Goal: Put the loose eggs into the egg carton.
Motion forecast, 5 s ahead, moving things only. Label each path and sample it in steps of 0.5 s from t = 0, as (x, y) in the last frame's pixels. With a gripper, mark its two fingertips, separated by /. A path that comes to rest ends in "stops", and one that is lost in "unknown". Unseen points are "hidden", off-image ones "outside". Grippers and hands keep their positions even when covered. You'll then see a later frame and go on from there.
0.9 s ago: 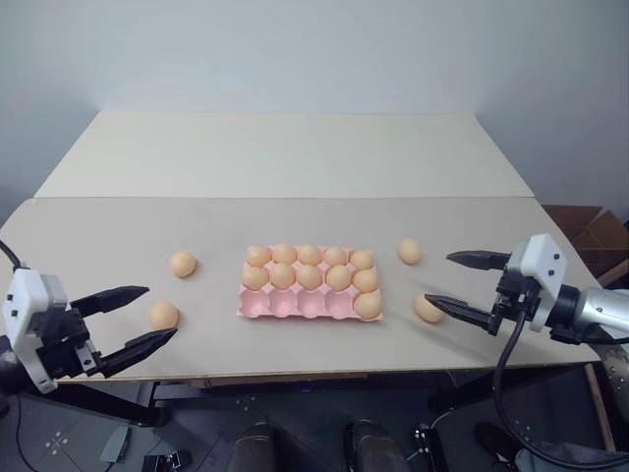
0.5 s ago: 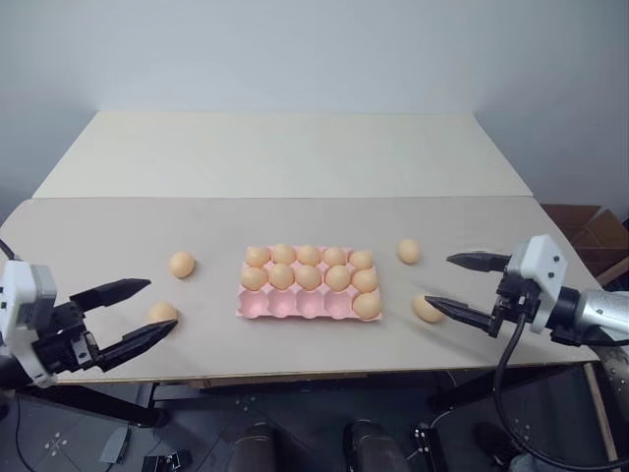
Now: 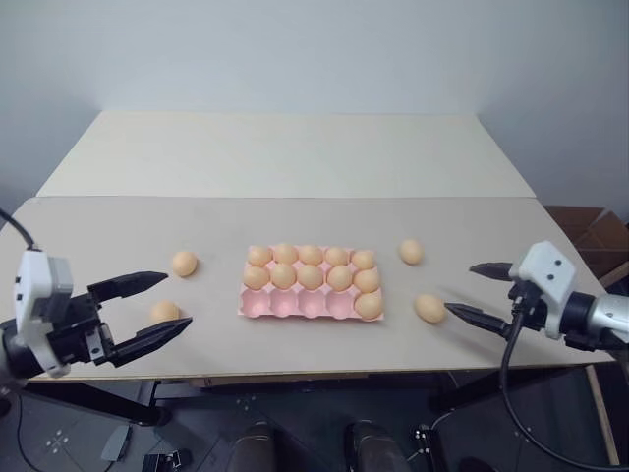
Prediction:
beige egg: (429, 308) (424, 300) (408, 282) (348, 299) (335, 302) stops
beige egg: (411, 252) (406, 250) (404, 249) hidden (404, 250) (403, 249) (405, 247) (330, 270) (306, 297) (305, 301) (306, 302)
left gripper: (168, 275)/(193, 319) (182, 273)/(203, 318) (184, 275)/(206, 321) (185, 276)/(206, 321) (153, 285)/(176, 326) (165, 275)/(187, 317) (172, 273)/(194, 316) (171, 279)/(193, 323) (166, 279)/(190, 324) (138, 293)/(172, 324) (114, 313)/(159, 324)
right gripper: (469, 268)/(444, 305) (438, 282)/(413, 307) (417, 268)/(394, 288) (368, 264)/(344, 296) (432, 270)/(410, 309) (431, 241)/(403, 268) (408, 234)/(391, 248) (336, 256)/(315, 278) (323, 251)/(301, 285) (372, 258)/(351, 296) (420, 266)/(401, 307)

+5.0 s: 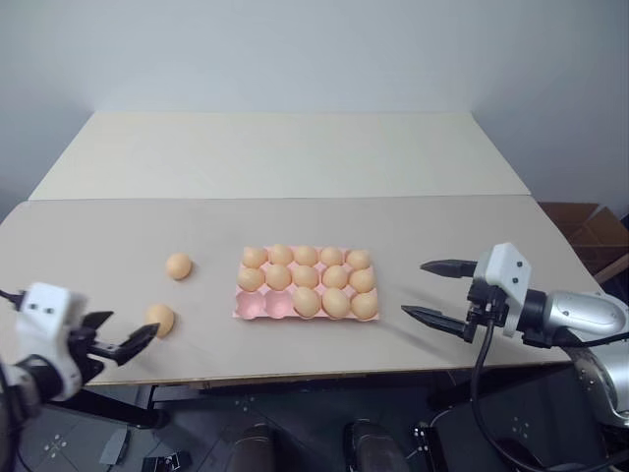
beige egg: (159, 320) (161, 317) (199, 302) (265, 301) (279, 301) (280, 301) (278, 301) (279, 301) (281, 301) stops
beige egg: (179, 265) (179, 265) (179, 265) (179, 265) (180, 265) (183, 264) (180, 264) (199, 270) (242, 297) (251, 299) (254, 297)
left gripper: (114, 313)/(159, 324) (135, 315)/(172, 319) (186, 297)/(215, 310) (256, 281)/(279, 314) (197, 285)/(226, 318) (126, 288)/(162, 314) (161, 265)/(197, 274) (198, 260)/(225, 275) (247, 282)/(262, 306) (231, 261)/(248, 299) (130, 298)/(158, 335)

